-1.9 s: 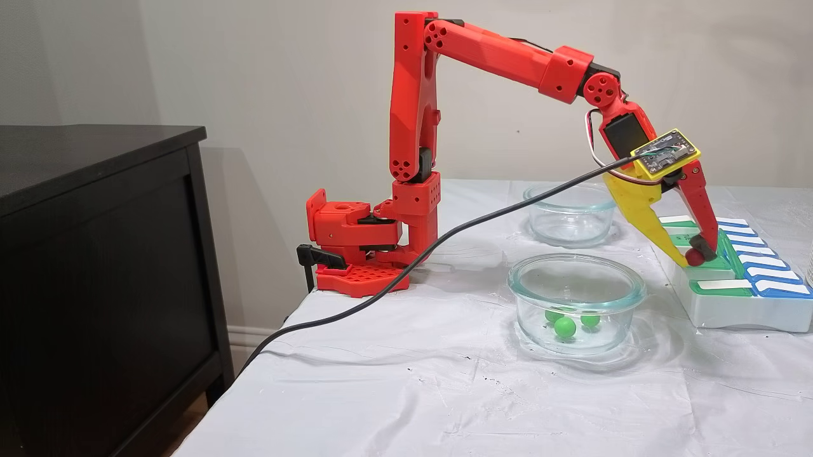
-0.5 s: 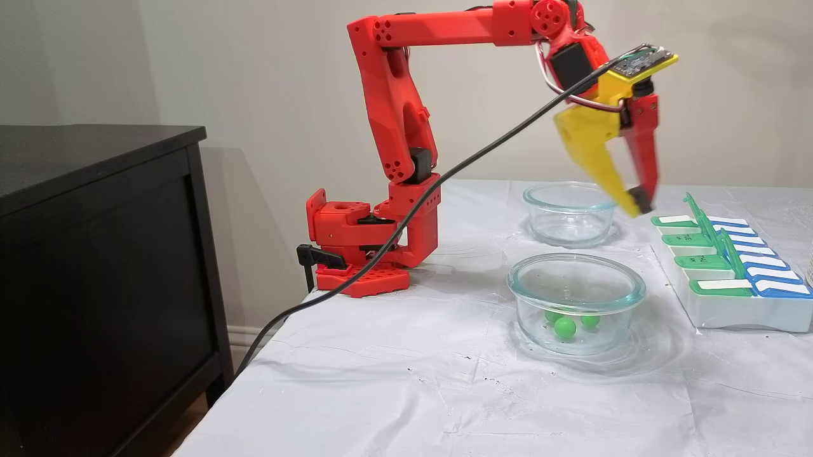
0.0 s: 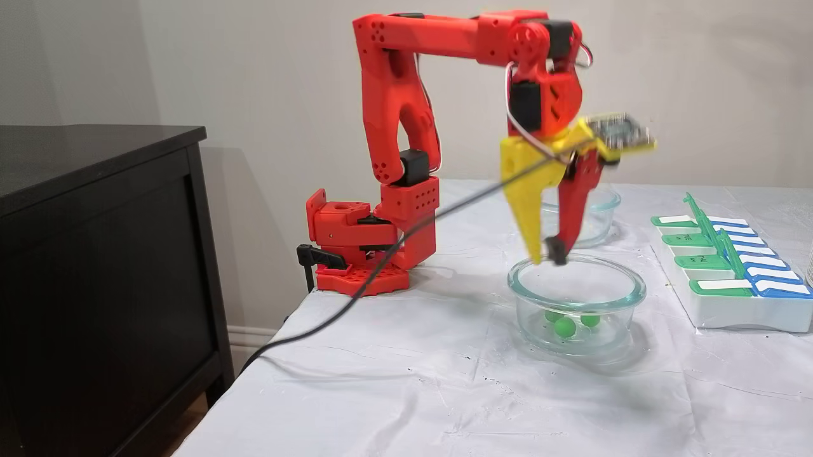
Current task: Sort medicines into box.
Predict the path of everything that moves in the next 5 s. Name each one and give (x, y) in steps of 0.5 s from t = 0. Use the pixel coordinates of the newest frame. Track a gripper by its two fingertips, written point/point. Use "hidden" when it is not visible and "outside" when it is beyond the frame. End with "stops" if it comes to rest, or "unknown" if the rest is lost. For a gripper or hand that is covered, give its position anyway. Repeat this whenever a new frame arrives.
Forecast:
green ball: (554, 314) (554, 314) (554, 314) (554, 314) (554, 314) (554, 314) (554, 314) (553, 314) (552, 314) (550, 315) (615, 227)
robot gripper: (536, 264)/(556, 263) (530, 279)/(563, 277) (547, 286)/(583, 281) (538, 300)/(572, 291) (530, 312)/(564, 300) (533, 317)/(563, 303) (536, 322)/(562, 306) (538, 325)/(561, 308) (538, 325)/(559, 310) (539, 325)/(556, 312) (607, 239)/(624, 225)

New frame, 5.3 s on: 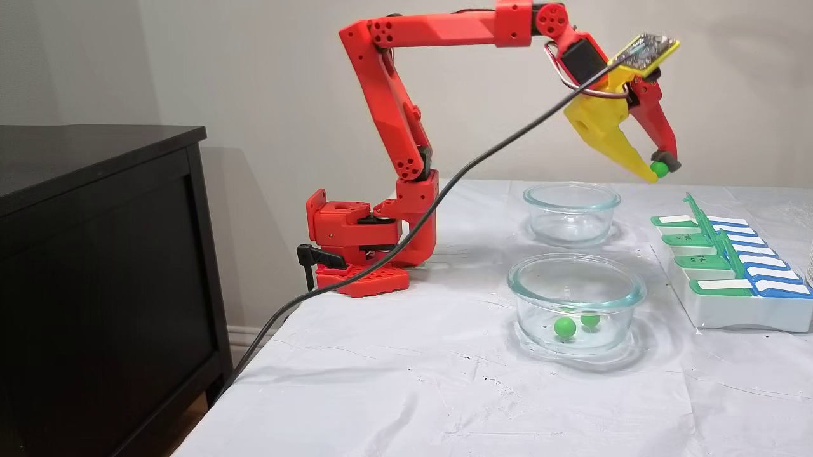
green ball: (658, 169) (660, 187) (663, 206) (670, 213) (671, 221) hidden hidden hidden hidden hidden hidden
robot gripper: (653, 182)/(668, 168) (656, 199)/(670, 185) (659, 217)/(672, 204) (667, 225)/(680, 212) (668, 232)/(687, 212) (650, 229)/(673, 206) (610, 220)/(626, 208) (580, 226)/(593, 221) (579, 269)/(595, 264) (580, 303)/(601, 296) (574, 314)/(597, 301)

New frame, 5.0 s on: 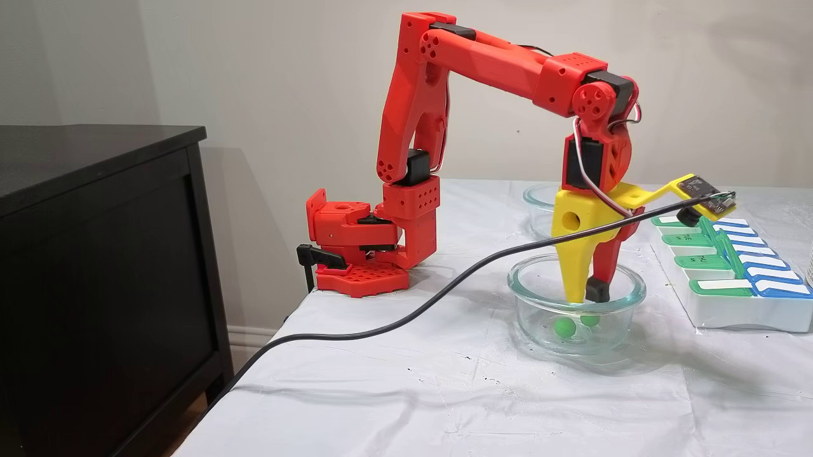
green ball: (591, 317) (588, 317) (588, 319) (588, 319) (588, 319) (586, 320) (605, 268) (637, 244) (672, 230) (679, 234) hidden
robot gripper: (574, 314)/(597, 301) (570, 324)/(594, 305) (569, 329)/(592, 311) (577, 330)/(598, 316) (578, 330)/(600, 317) (579, 331)/(596, 318) (598, 280)/(614, 271) (630, 255)/(647, 245) (666, 240)/(683, 228) (673, 245)/(690, 233) (671, 246)/(701, 230)

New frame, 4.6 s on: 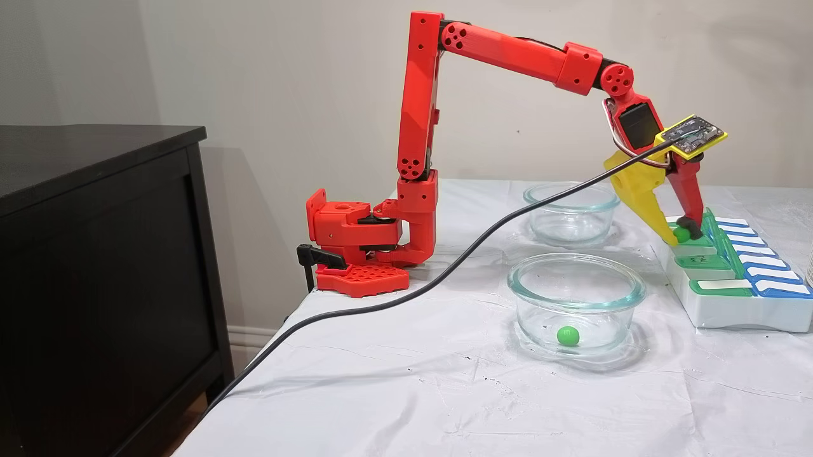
robot gripper: (675, 246)/(691, 234) (671, 246)/(704, 228) (625, 222)/(644, 213) (577, 234)/(591, 230) (562, 284)/(583, 278) (569, 311)/(591, 298) (567, 326)/(588, 311) (559, 334)/(580, 320) (562, 335)/(581, 320) stops

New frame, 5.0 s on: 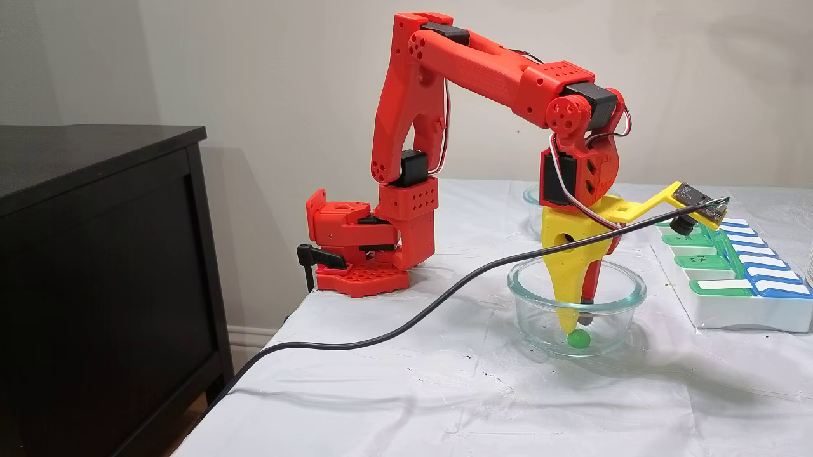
green ball: (578, 339) (581, 339) (584, 340) (586, 340) (586, 339) (584, 337) (577, 336) (563, 330) (540, 319) (539, 314) (539, 312)
robot gripper: (568, 334)/(584, 322) (574, 334)/(586, 320) (580, 334)/(588, 319) (584, 336)/(589, 319) (586, 342)/(589, 322) (589, 347)/(590, 325) (592, 347)/(592, 326) (581, 343)/(585, 321) (546, 330)/(565, 307) (535, 325)/(555, 306) (533, 323)/(551, 306)

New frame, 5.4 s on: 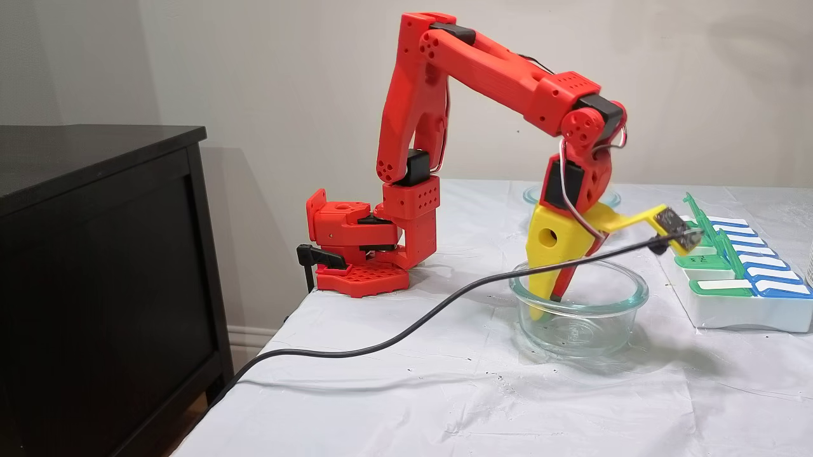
green ball: (540, 311) (621, 247) (684, 232) (691, 241) (690, 253) (695, 258) (706, 257) hidden hidden hidden hidden
robot gripper: (535, 321)/(550, 306) (612, 257)/(631, 247) (676, 243)/(694, 229) (683, 251)/(702, 237) (682, 263)/(700, 249) (686, 269)/(705, 254) (698, 268)/(716, 253) (686, 270)/(723, 246) (683, 188)/(694, 178) (692, 169)/(697, 163) (701, 193)/(706, 187)

